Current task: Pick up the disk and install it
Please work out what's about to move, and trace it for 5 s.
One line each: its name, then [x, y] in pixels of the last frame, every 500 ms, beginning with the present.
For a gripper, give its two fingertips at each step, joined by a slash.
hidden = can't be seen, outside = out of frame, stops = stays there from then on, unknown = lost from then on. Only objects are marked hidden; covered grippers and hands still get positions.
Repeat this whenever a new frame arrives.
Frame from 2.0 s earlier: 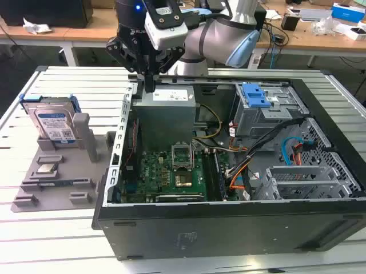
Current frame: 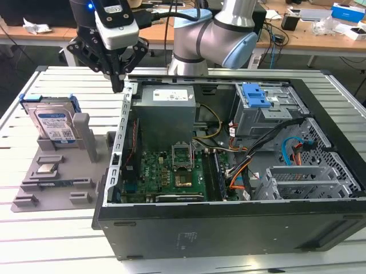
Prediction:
black two-finger gripper: [116, 91]/[120, 91] [110, 92]/[115, 91] [104, 92]/[109, 91] [98, 92]/[103, 91] [94, 92]/[99, 91] [90, 92]/[94, 91] [85, 92]/[90, 91] [81, 92]/[85, 91] [74, 92]/[78, 91] [65, 92]/[70, 91] [59, 92]/[64, 91]

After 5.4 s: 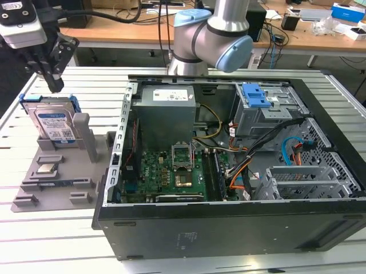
black two-finger gripper: [54, 92]/[59, 91] [42, 92]/[47, 91] [32, 92]/[37, 91] [25, 92]/[30, 91] [18, 92]/[22, 91] [16, 92]/[21, 91] stops

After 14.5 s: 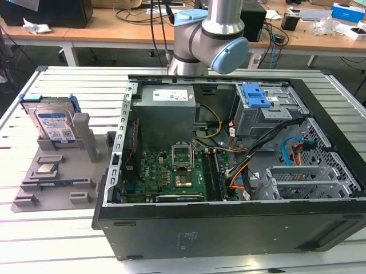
black two-finger gripper: [15, 93]/[17, 90] [15, 93]/[17, 90] [15, 93]/[17, 90] [14, 95]/[18, 88] [13, 96]/[19, 87] [12, 97]/[19, 86] [11, 98]/[20, 85] [11, 97]/[20, 84] [11, 95]/[21, 82] [12, 92]/[22, 79] [13, 90]/[23, 76]

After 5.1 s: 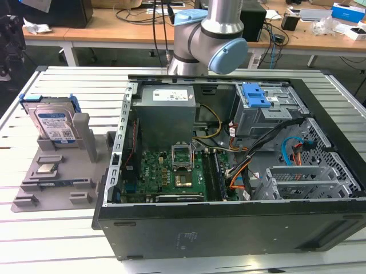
black two-finger gripper: [13, 89]/[23, 76] [15, 90]/[25, 77] [18, 91]/[27, 78] [19, 94]/[29, 81] [21, 96]/[30, 83] [22, 98]/[31, 85] [25, 102]/[33, 88] [28, 104]/[37, 90] [32, 104]/[41, 91] [35, 106]/[43, 93] [37, 107]/[45, 94]

